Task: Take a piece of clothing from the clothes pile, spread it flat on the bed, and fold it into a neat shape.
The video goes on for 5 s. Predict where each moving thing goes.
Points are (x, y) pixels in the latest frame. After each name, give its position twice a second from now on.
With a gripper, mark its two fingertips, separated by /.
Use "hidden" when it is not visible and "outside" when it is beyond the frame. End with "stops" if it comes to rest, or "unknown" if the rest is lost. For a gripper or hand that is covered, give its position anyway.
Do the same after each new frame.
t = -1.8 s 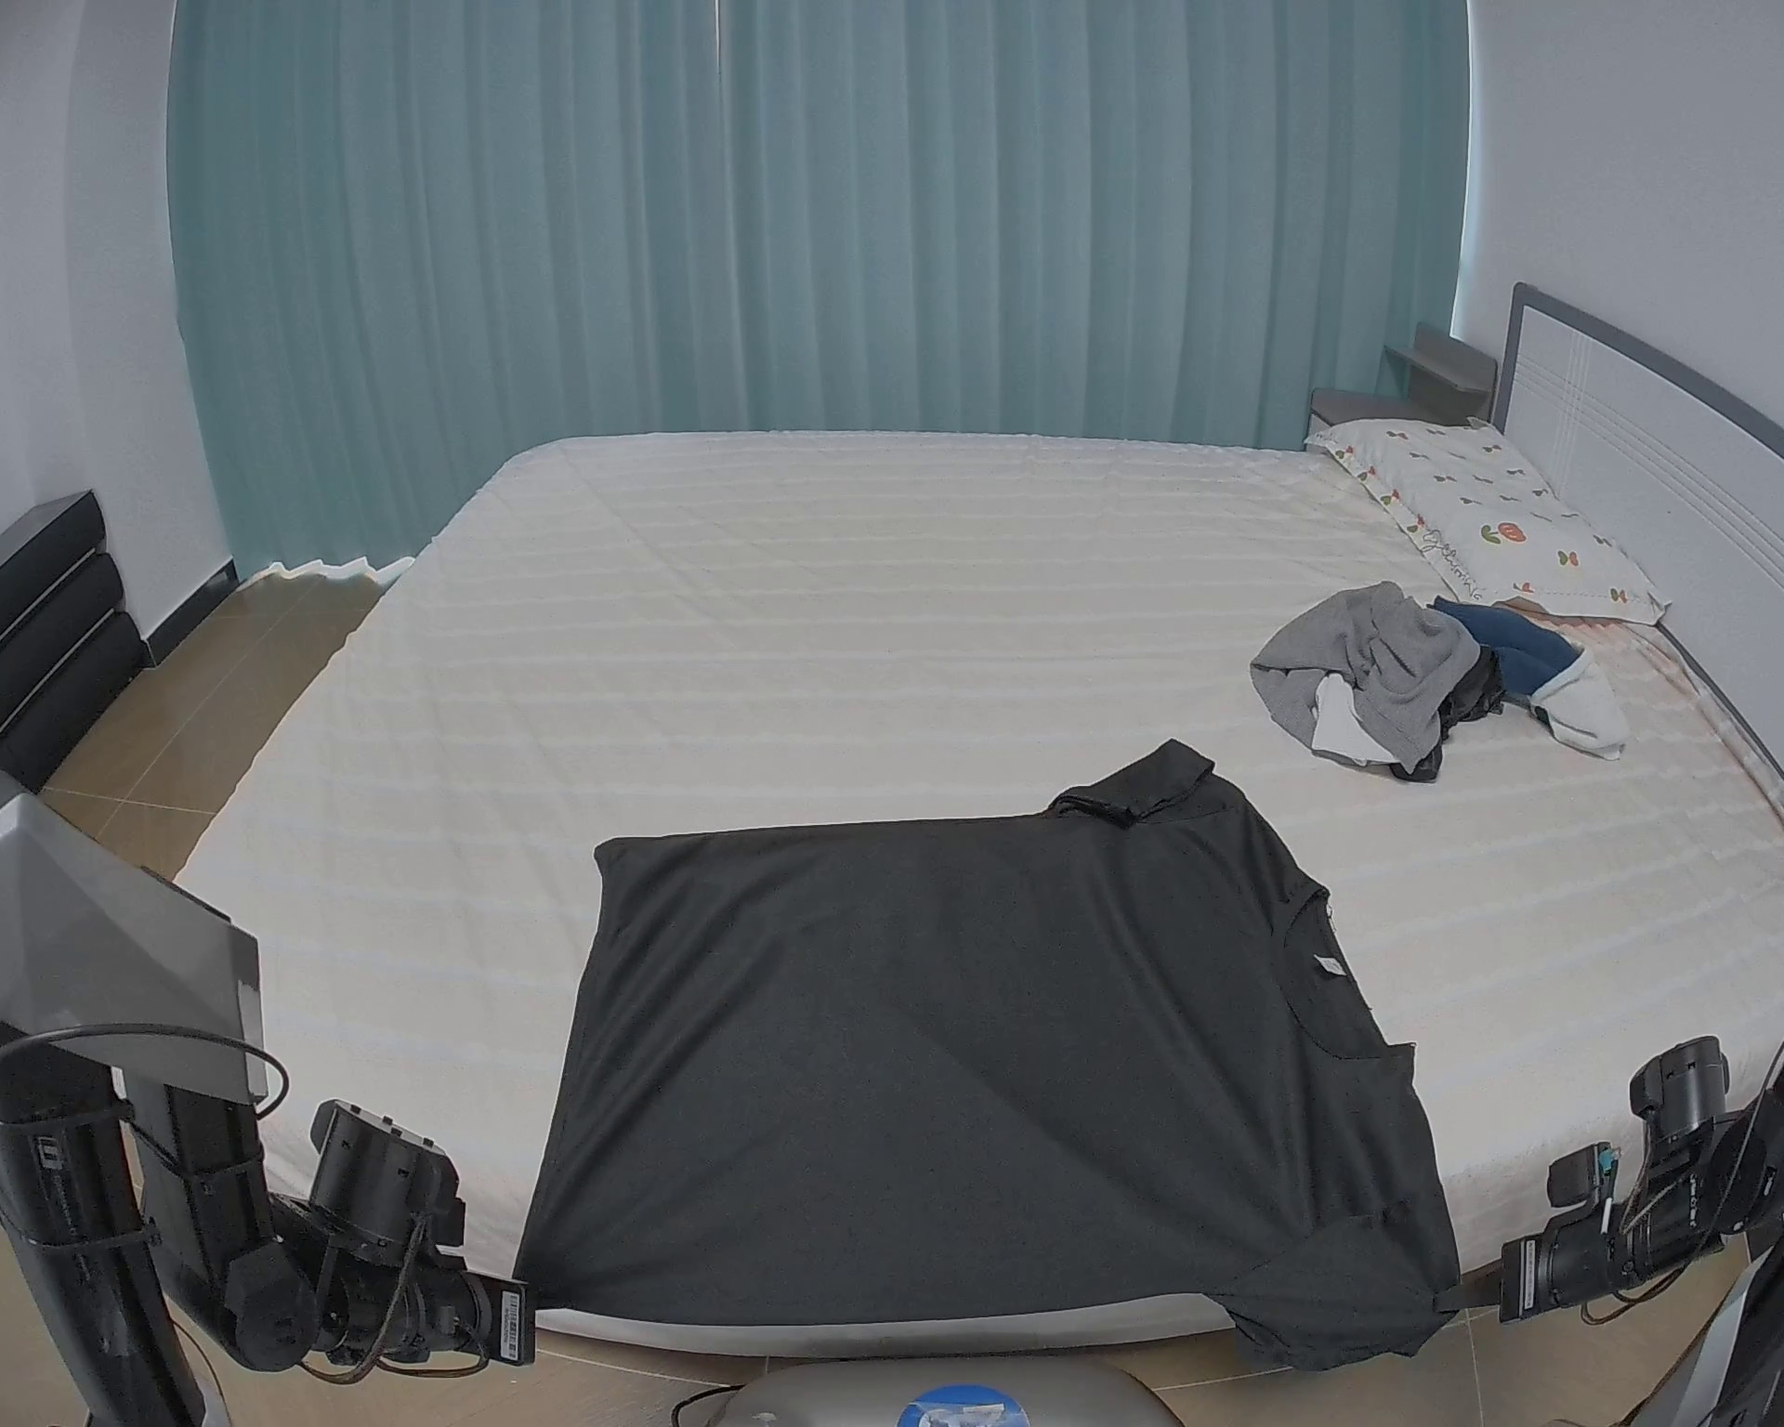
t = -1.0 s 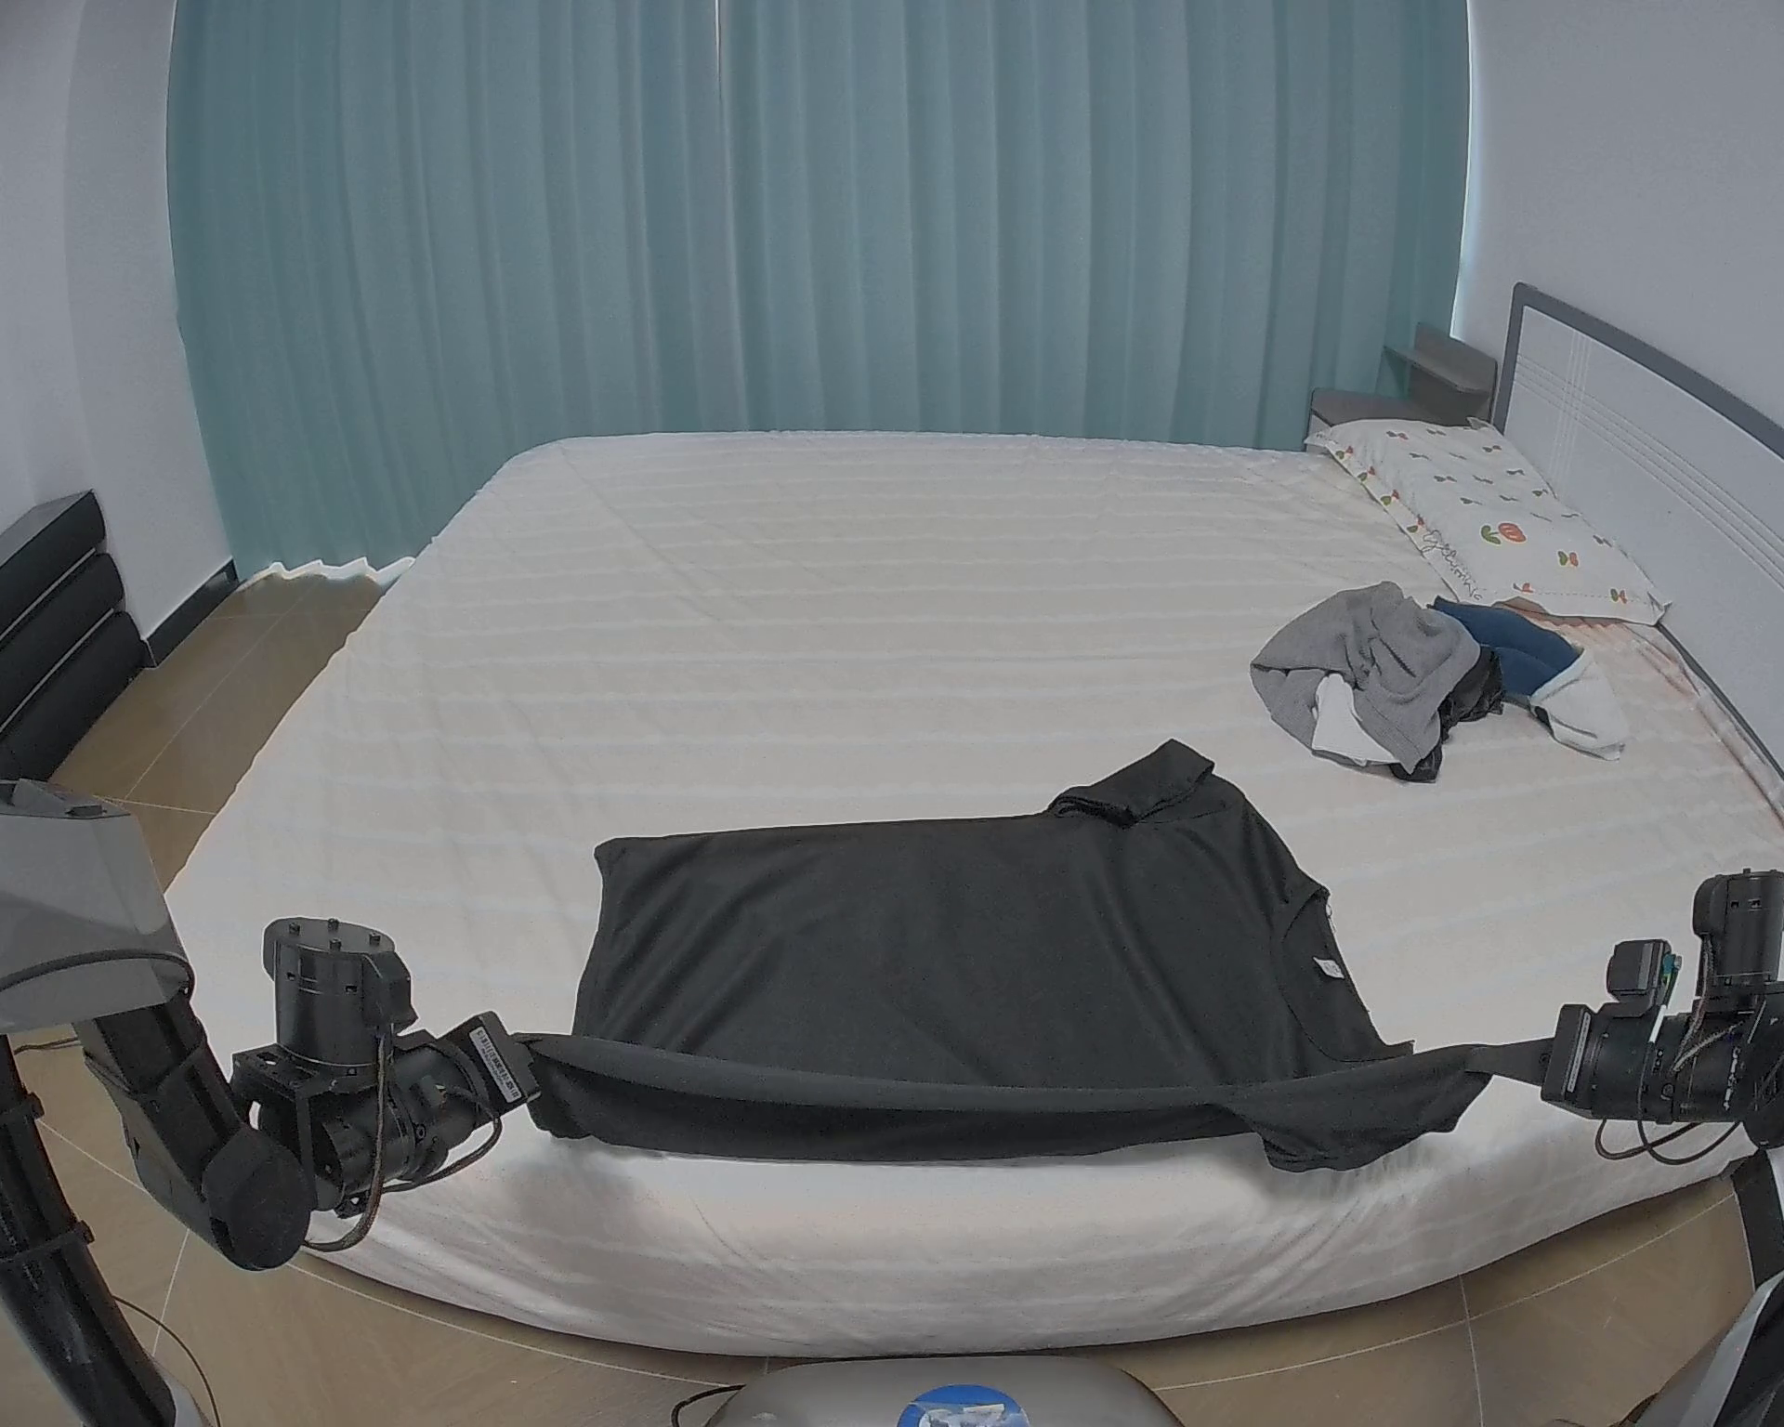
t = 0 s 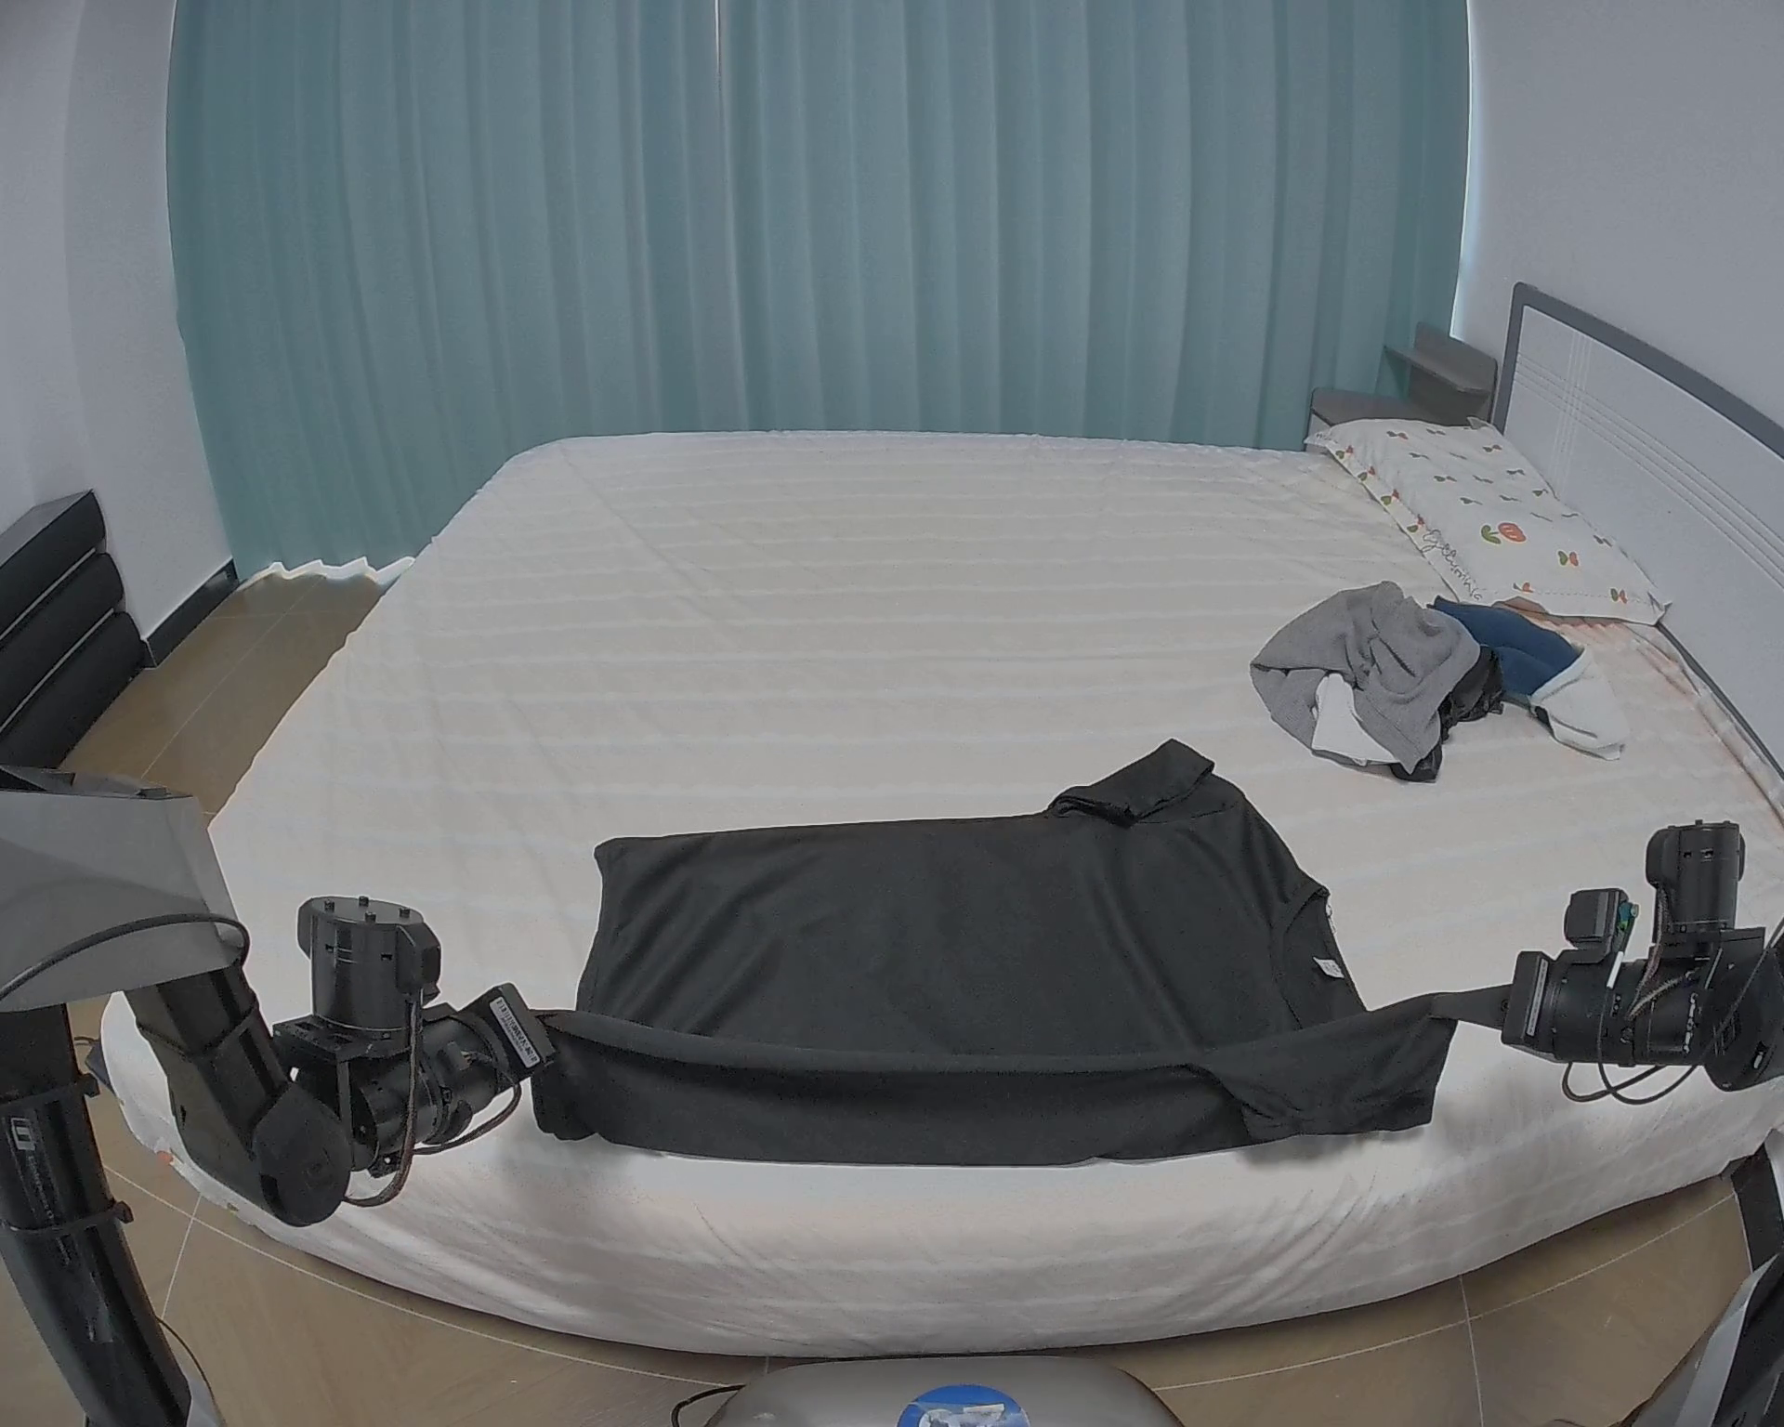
robot's left gripper: (531, 1031)/(537, 1027) (554, 1011)/(559, 1008) (563, 1014)/(568, 1010) (564, 1018)/(569, 1014) (527, 1045)/(610, 978) stops
robot's right gripper: (1438, 988)/(1441, 990) (1396, 972)/(1400, 973) (1361, 951)/(1365, 953) (1346, 934)/(1349, 937) (1316, 914)/(1378, 966) (1288, 945)/(1335, 1046) (1260, 963)/(1310, 1059) (1247, 953)/(1294, 1050) (1238, 965)/(1282, 1044) (1260, 1018)/(1263, 1023) (1281, 1033)/(1284, 1038)

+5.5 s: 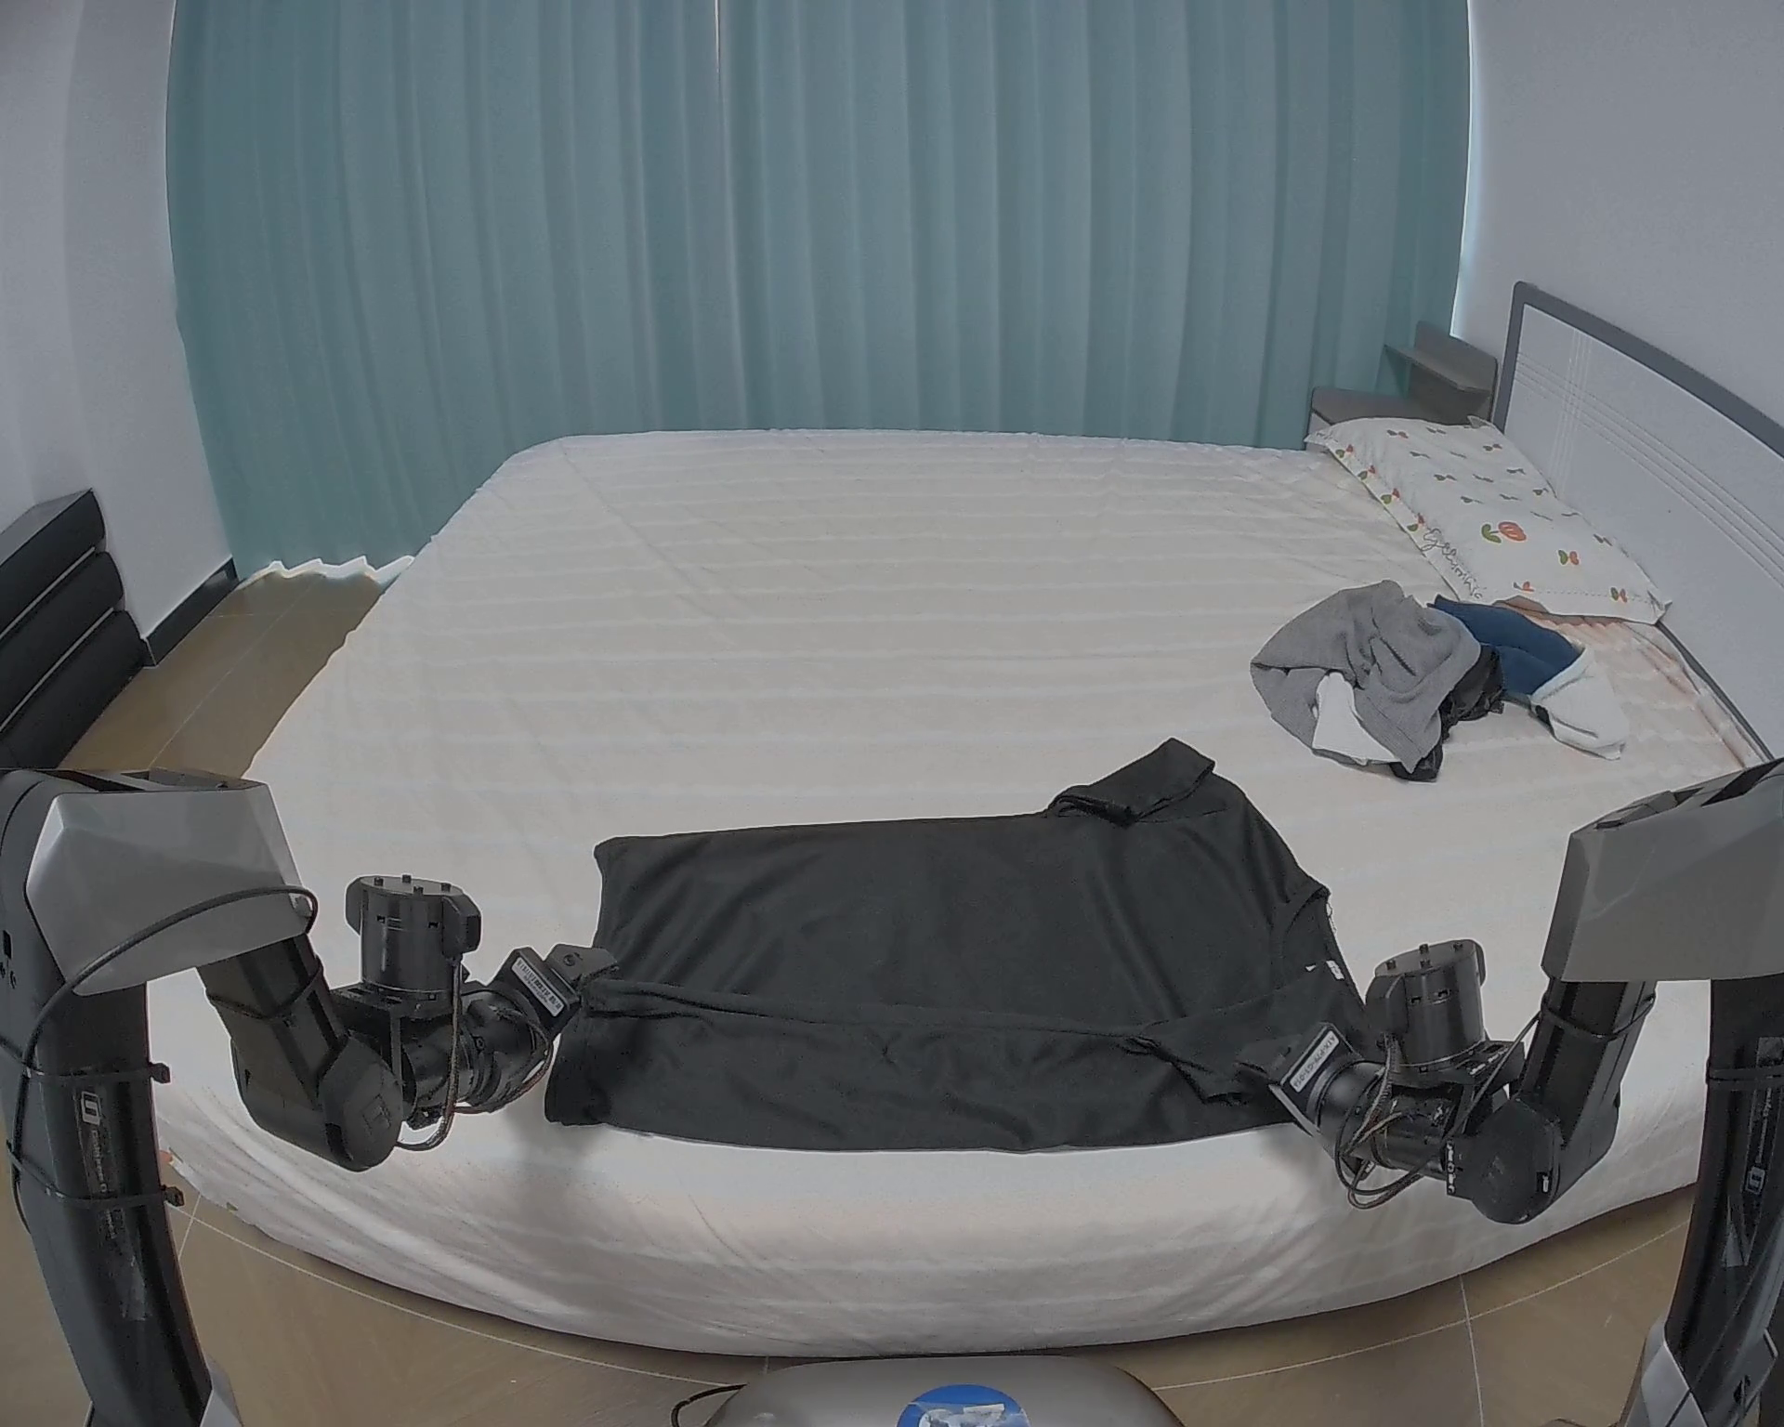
black T-shirt: (987, 973) (987, 973) (987, 973) (987, 973) (987, 973) (987, 975) (989, 985) (993, 1026) (995, 1054) stops
robot's left gripper: (542, 1052)/(610, 965) (542, 1052)/(610, 965) (542, 1052)/(610, 965) (541, 1052)/(610, 965) (541, 1052)/(610, 965) (542, 1052)/(610, 965) (541, 1041)/(601, 946) (540, 1035)/(606, 946) (529, 1070)/(624, 1023) (558, 1084)/(596, 1067) (563, 1077)/(569, 1074)
robot's right gripper: (1245, 1026)/(1304, 1098) (1326, 970)/(1384, 1056) (1318, 978)/(1368, 1063) (1343, 1027)/(1345, 1032) (1360, 1035)/(1363, 1039) (1344, 1034)/(1397, 1098) (1387, 951)/(1432, 1036) (1391, 942)/(1431, 1028) (1384, 951)/(1425, 1037) (1380, 956)/(1423, 1040) (1343, 965)/(1397, 1029)

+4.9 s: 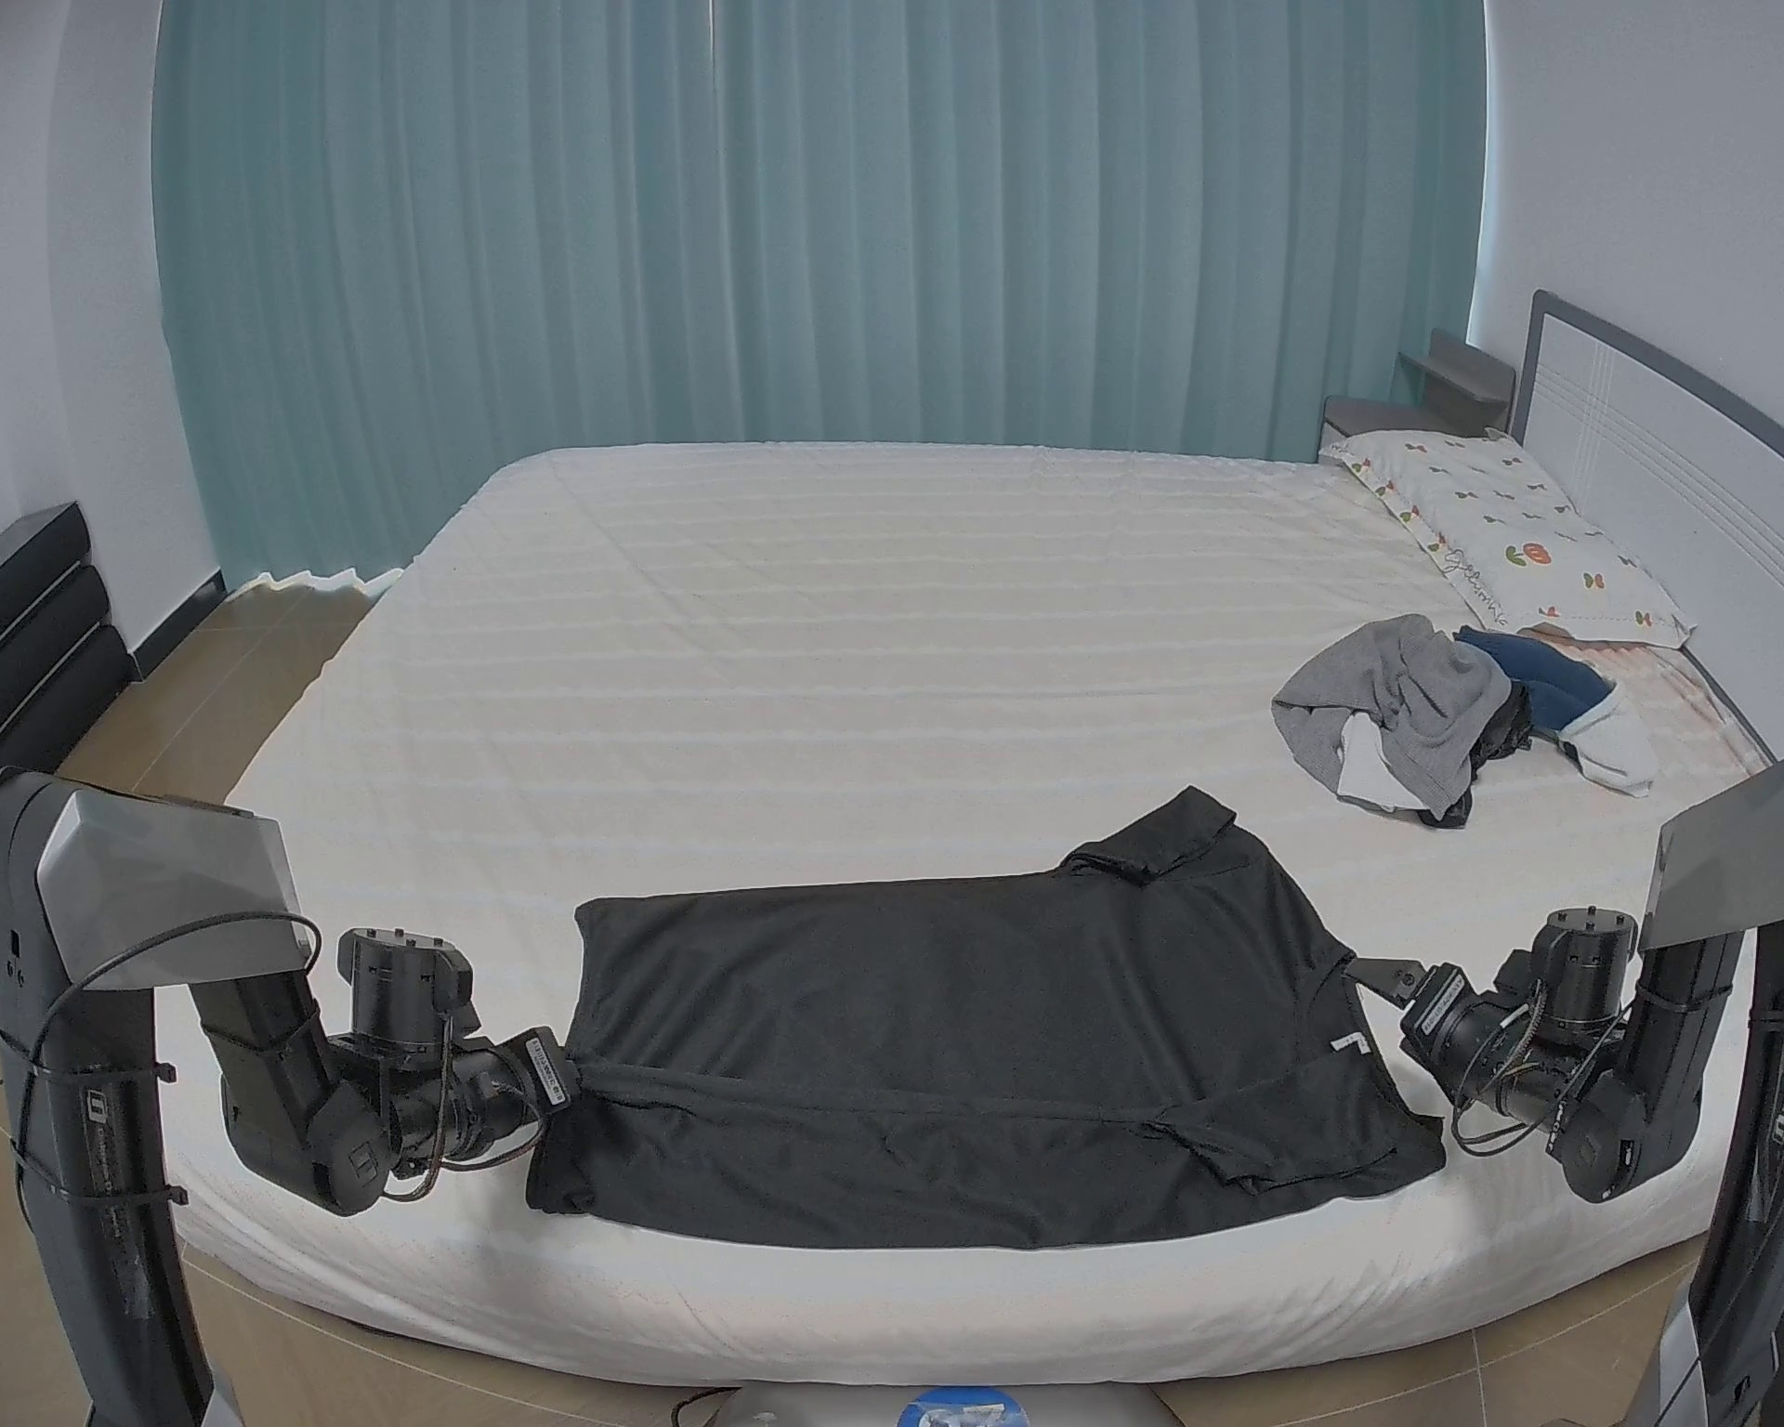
robot's left gripper: (565, 1075)/(571, 1073) (559, 1079)/(565, 1076) (559, 1080)/(565, 1077) (556, 1084)/(561, 1082) (534, 1080)/(540, 1078) (505, 1095)/(511, 1093) (488, 1128)/(494, 1126) (491, 1136)/(496, 1134) (514, 1093)/(520, 1091) (537, 1096)/(542, 1094) (548, 1092)/(554, 1090)
robot's right gripper: (1349, 960)/(1401, 1031) (1313, 985)/(1375, 1030) (1297, 1010)/(1357, 1043) (1344, 1026)/(1348, 1028) (1397, 1021)/(1401, 1024) (1447, 1010)/(1450, 1012) (1464, 1031)/(1467, 1034) (1475, 1049)/(1477, 1051) (1438, 1013)/(1442, 1015) (1391, 1012)/(1394, 1015) (1372, 1016)/(1375, 1018)

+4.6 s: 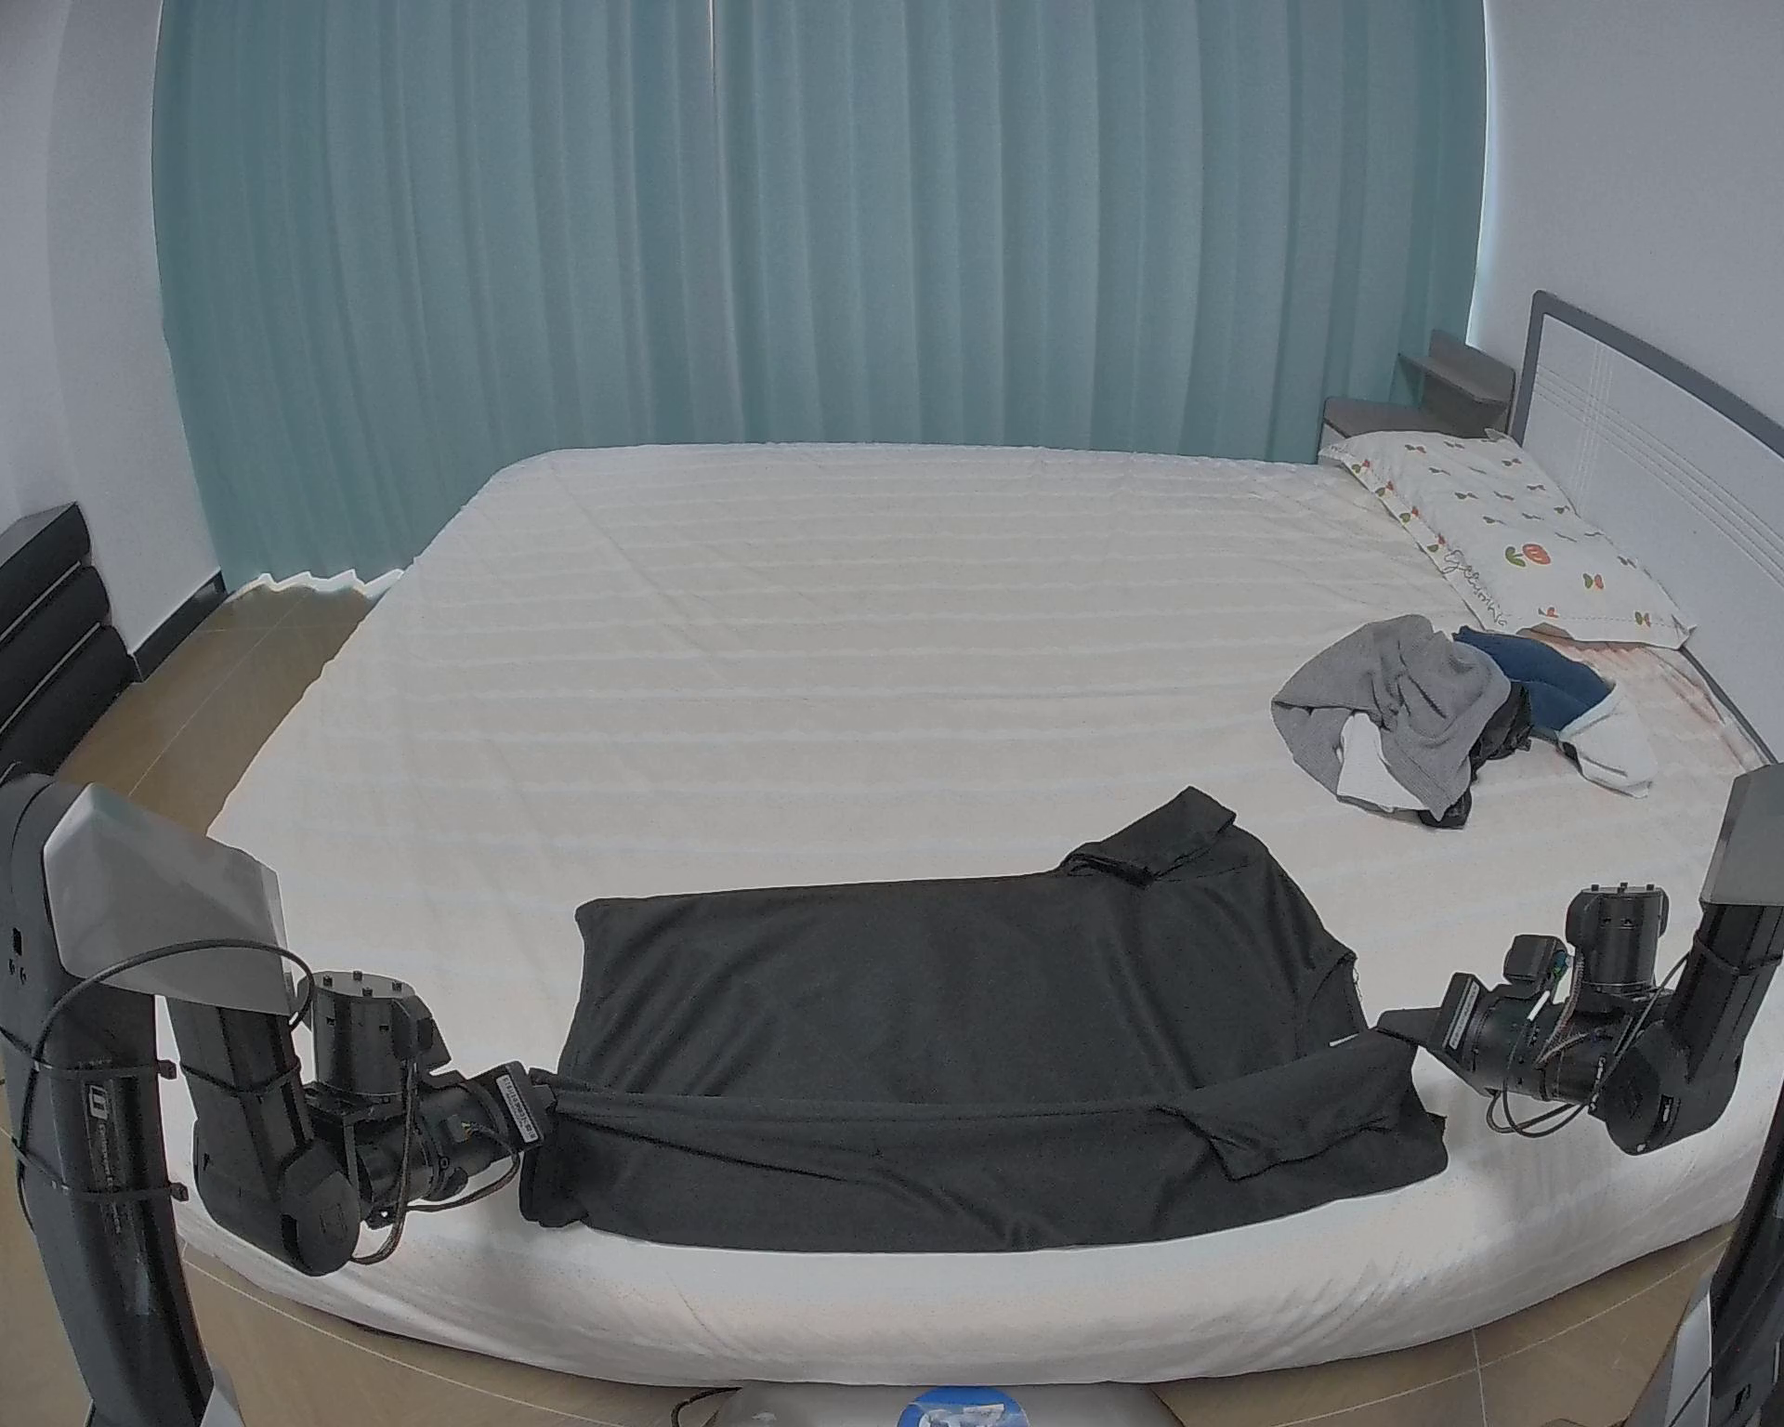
black T-shirt: (995, 1056) (995, 1056) (992, 1056) (976, 1056) (959, 1065) (953, 1068) (931, 1071) stops
robot's left gripper: (540, 1098)/(546, 1095) (545, 1096)/(560, 1088) (497, 1123)/(579, 1061) (504, 1122)/(586, 1058) (514, 1114)/(590, 1041) (515, 1110)/(591, 1035) (485, 1065)/(561, 988) (470, 946)/(548, 873) (509, 936)/(585, 871) (508, 941)/(583, 877) (529, 903)/(534, 899)
robot's right gripper: (1386, 1008)/(1389, 1010) (1367, 1011)/(1376, 1019) (1363, 952)/(1396, 1031) (1364, 955)/(1392, 1040) (1364, 956)/(1391, 1042) (1363, 958)/(1390, 1043) (1362, 959)/(1389, 1044) (1359, 963)/(1386, 1048) stops

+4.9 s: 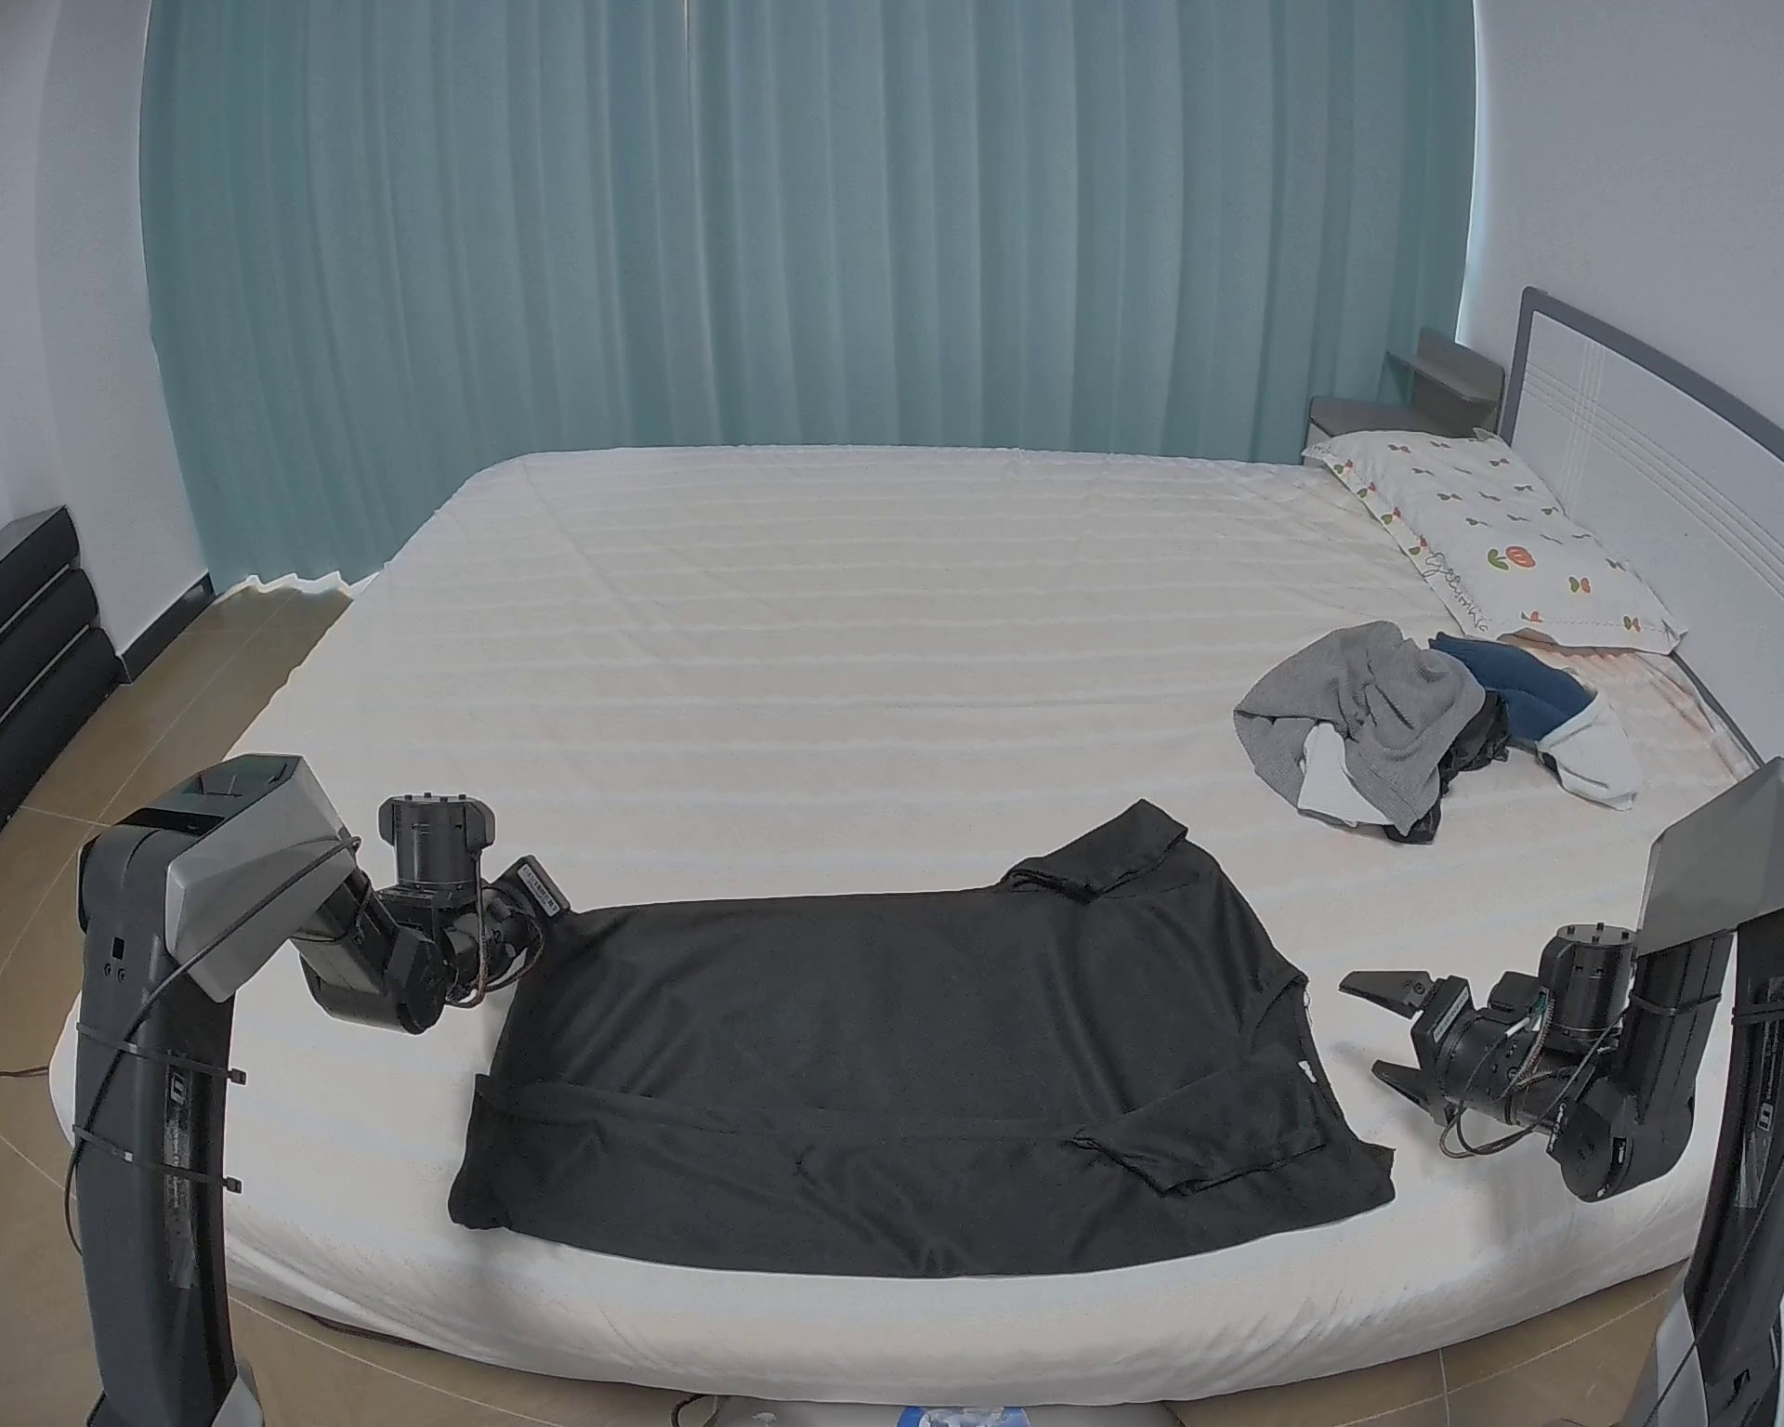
robot's left gripper: (537, 907)/(542, 903) (518, 883)/(522, 879) (520, 902)/(524, 898) (523, 915)/(528, 911) (524, 921)/(528, 916) (524, 920)/(529, 915) (520, 910)/(524, 905) (501, 896)/(505, 892) (496, 897)/(501, 892) (494, 897)/(499, 893) (493, 876)/(498, 872)
robot's right gripper: (1350, 972)/(1379, 1055) (1350, 959)/(1379, 1040) (1298, 902)/(1341, 977) (1225, 816)/(1293, 873) (1174, 812)/(1245, 862) (1212, 844)/(1220, 851) (1239, 825)/(1243, 829) (1268, 806)/(1271, 809) (1285, 810)/(1288, 814) (1289, 821)/(1292, 825) (1303, 822)/(1306, 825)

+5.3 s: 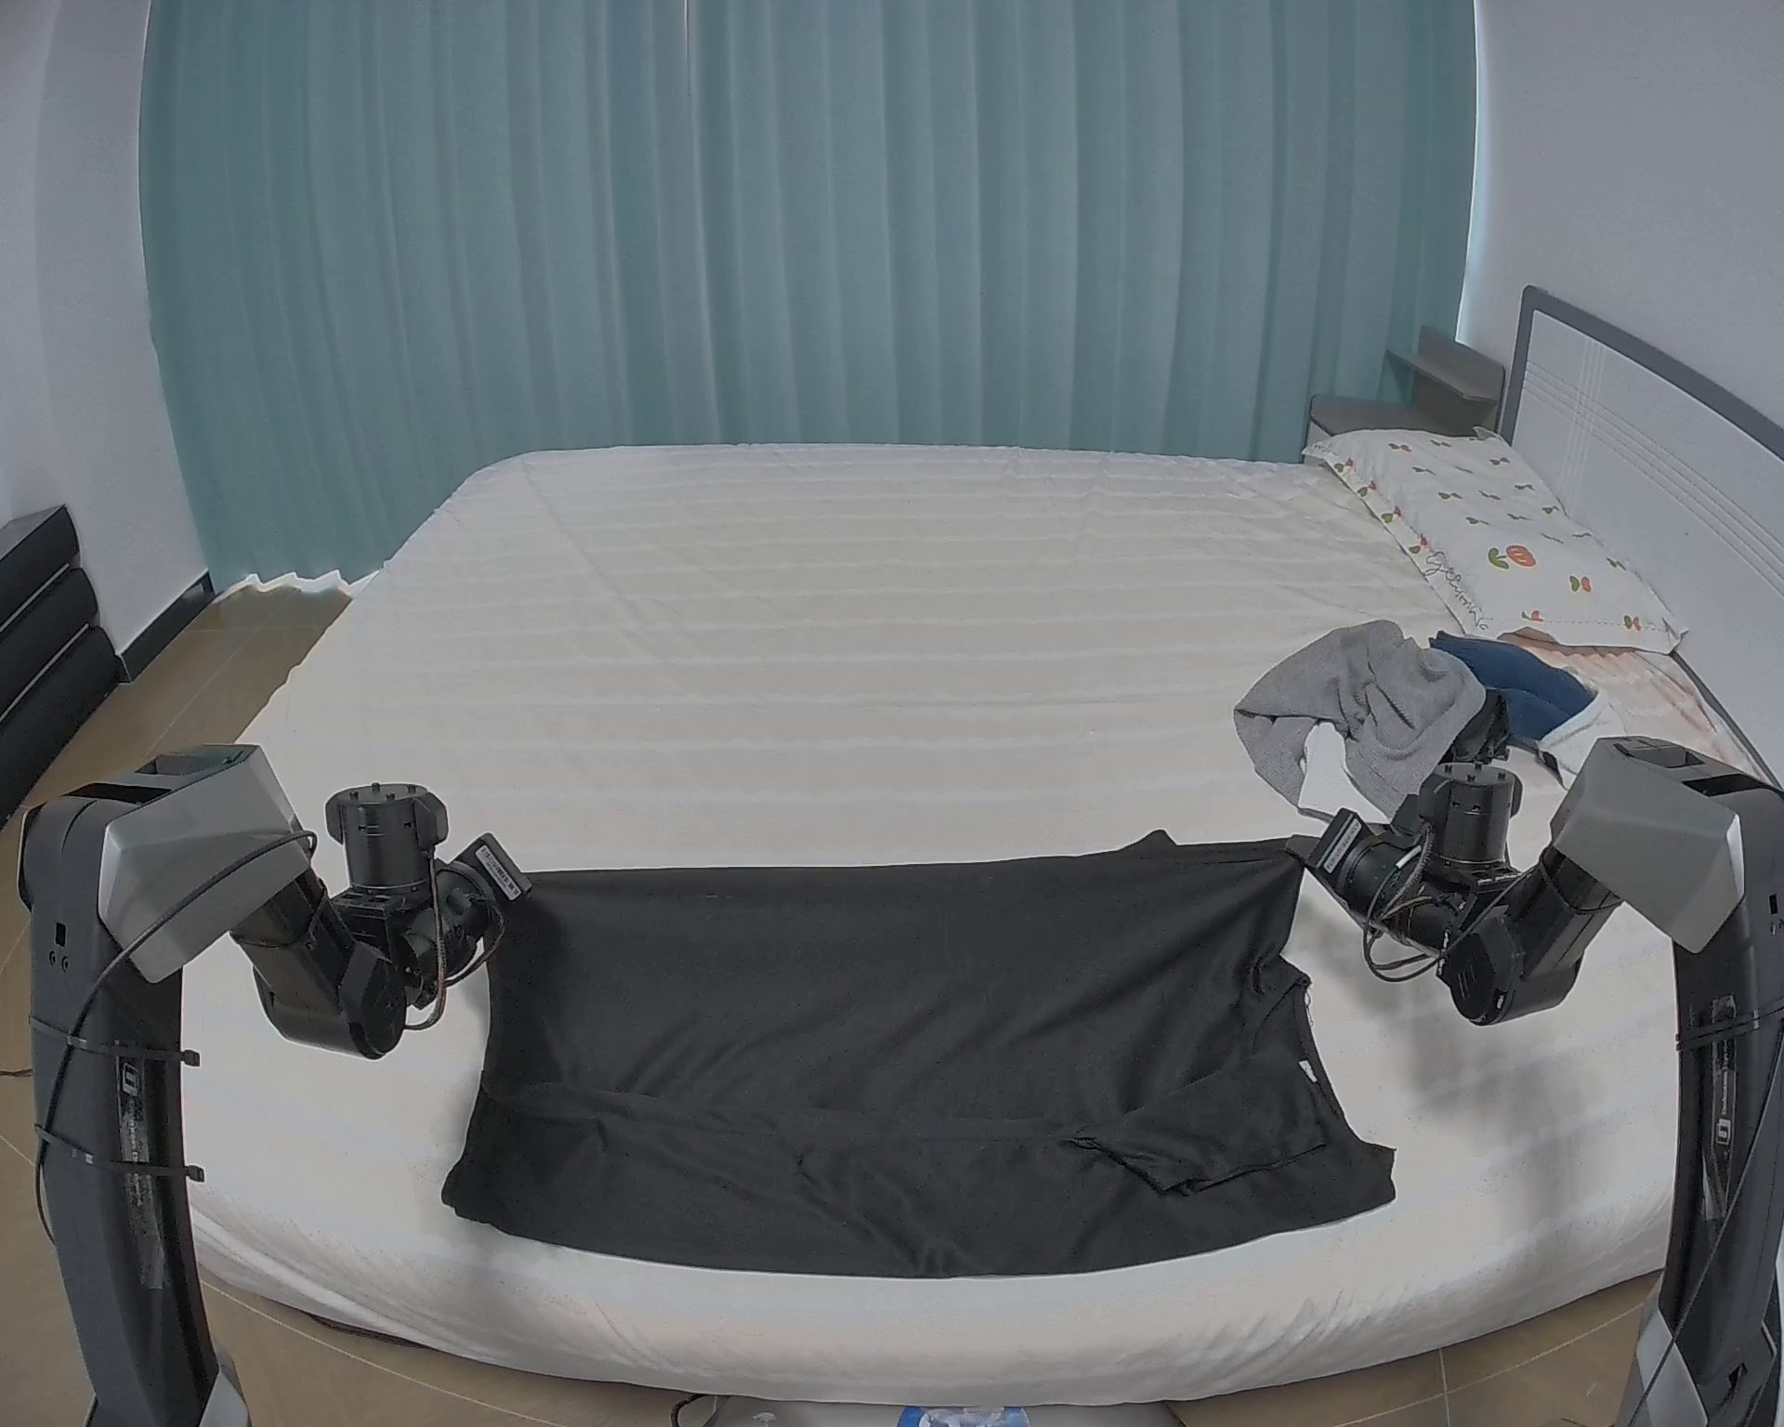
black T-shirt: (917, 1054) (917, 1072) (923, 1095) (930, 1118) stops
robot's left gripper: (492, 881)/(497, 877) (477, 903)/(482, 899) (467, 997)/(473, 994) (467, 1053)/(481, 1049) (399, 1068)/(497, 1032) (435, 1019)/(515, 954) (462, 1016)/(540, 949) (488, 1021)/(562, 969) (486, 975)/(491, 971) (471, 981)/(474, 977) (472, 984)/(476, 980)
robot's right gripper: (1303, 835)/(1307, 839) (1315, 866)/(1319, 870) (1324, 973)/(1328, 975) (1322, 1032)/(1327, 1034) (1297, 971)/(1364, 1017) (1300, 909)/(1348, 985) (1295, 914)/(1340, 989) (1294, 923)/(1338, 997) (1289, 914)/(1334, 988) (1278, 902)/(1323, 974) (1268, 920)/(1307, 978)

